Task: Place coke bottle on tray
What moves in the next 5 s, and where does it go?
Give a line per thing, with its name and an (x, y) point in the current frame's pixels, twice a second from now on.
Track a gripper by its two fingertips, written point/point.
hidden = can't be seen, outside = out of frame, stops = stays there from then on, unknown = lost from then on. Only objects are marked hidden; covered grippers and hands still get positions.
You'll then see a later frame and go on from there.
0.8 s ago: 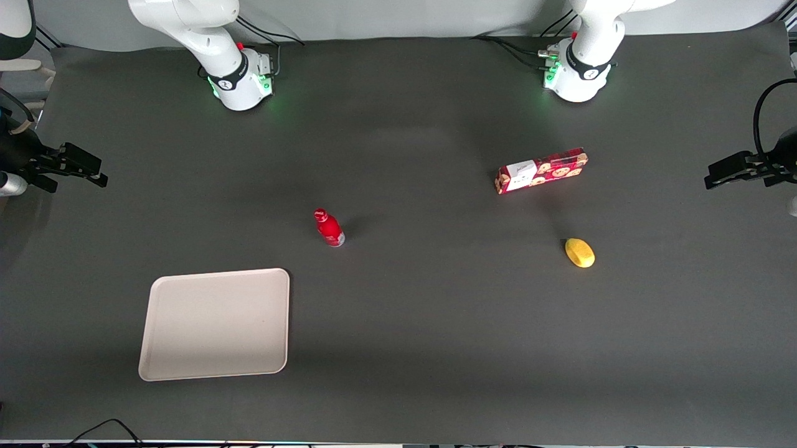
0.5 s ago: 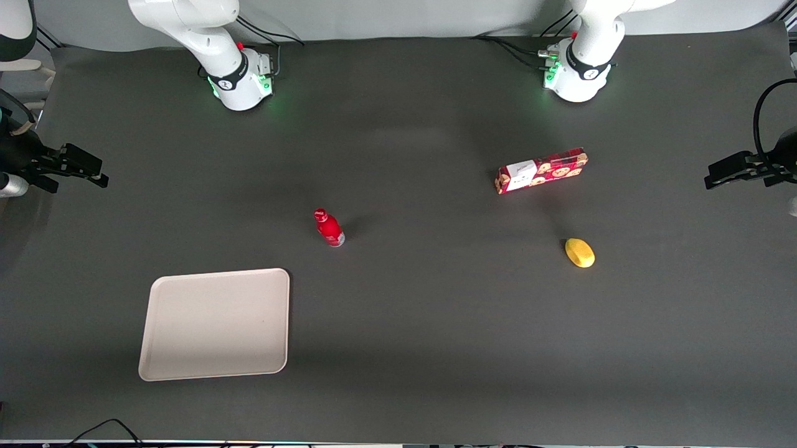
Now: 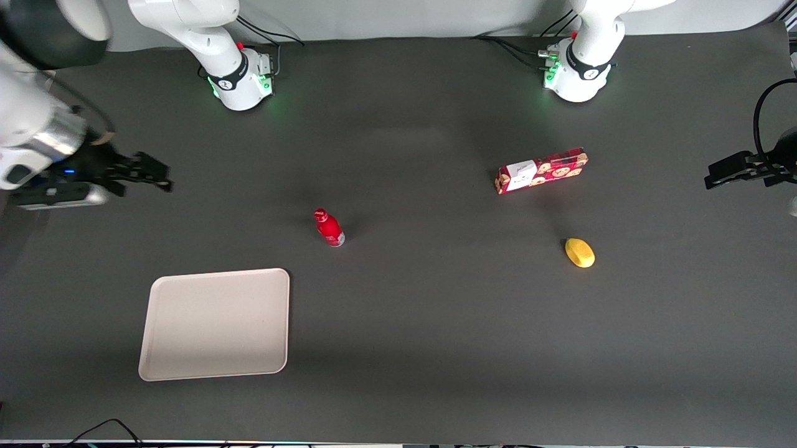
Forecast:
red coke bottle: (330, 229) (330, 229) (330, 229) (330, 229) (330, 229) (329, 229) (312, 230) (295, 231) (193, 232) (92, 241) (82, 299)
gripper: (125, 192)/(167, 188) (236, 183)/(277, 181) (272, 198)/(310, 199) (296, 209)/(332, 212) (302, 217)/(338, 219) (309, 221)/(337, 222) (318, 223)/(331, 224) (284, 222)/(299, 225) (179, 211)/(197, 212) (55, 234)/(76, 232) (54, 301)/(71, 298)

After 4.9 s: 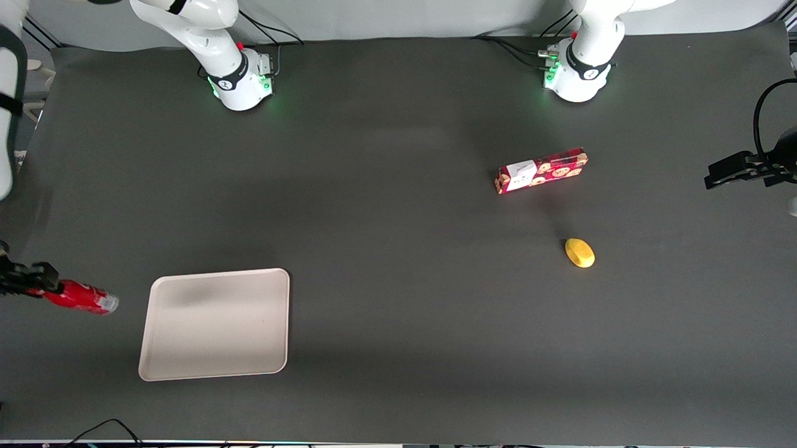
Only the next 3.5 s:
red coke bottle: (77, 296) (111, 316) (142, 332) stops
gripper: (47, 293)/(64, 291) (77, 321)/(92, 319) (119, 333)/(133, 330) (124, 333)/(138, 330) (104, 338)/(140, 331) (73, 319)/(117, 311) (73, 221)/(119, 217) (75, 187)/(122, 182)

